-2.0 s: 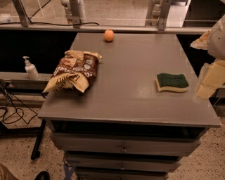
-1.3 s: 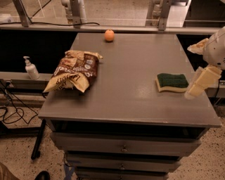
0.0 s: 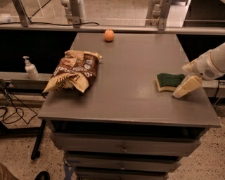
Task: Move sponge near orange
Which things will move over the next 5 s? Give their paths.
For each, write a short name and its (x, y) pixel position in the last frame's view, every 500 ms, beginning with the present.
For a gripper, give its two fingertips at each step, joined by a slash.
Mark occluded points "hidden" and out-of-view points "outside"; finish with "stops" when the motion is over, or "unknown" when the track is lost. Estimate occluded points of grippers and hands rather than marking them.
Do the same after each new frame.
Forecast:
green and yellow sponge: (172, 83) (173, 74) (174, 65) (174, 59) (174, 59) (167, 52) (151, 44) (148, 36) (149, 30) (142, 33) (137, 41)
robot gripper: (175, 96)/(183, 68) (175, 85)/(181, 64) (176, 74)/(180, 60) (176, 67)/(179, 57) (175, 67)/(179, 58) (168, 59)/(172, 51) (150, 50)/(156, 43) (145, 40)/(153, 37) (143, 33)/(153, 31) (137, 35)/(147, 34) (132, 44)/(142, 41)

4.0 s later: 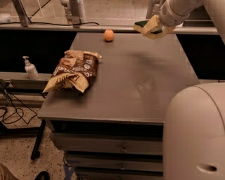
green and yellow sponge: (149, 30) (142, 33) (137, 41) (135, 49) (137, 52) (137, 49) (137, 46) (136, 44) (130, 43) (125, 42) (124, 43)
robot gripper: (143, 33)/(153, 31) (137, 35)/(147, 34) (132, 44)/(142, 41) (131, 54)/(139, 49) (135, 57)/(140, 50) (135, 54)/(141, 47) (136, 52)/(141, 45) (134, 50)/(140, 44) (128, 48)/(134, 43) (123, 47)/(130, 43) (122, 48)/(129, 44)

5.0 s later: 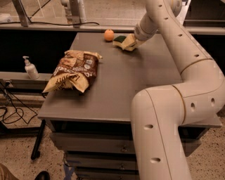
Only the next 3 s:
robot gripper: (122, 48)/(129, 44) (124, 47)/(134, 44) (121, 46)/(142, 42) (119, 44)/(150, 41) (127, 41)/(158, 42) (149, 39)/(170, 45) (170, 37)/(183, 49)

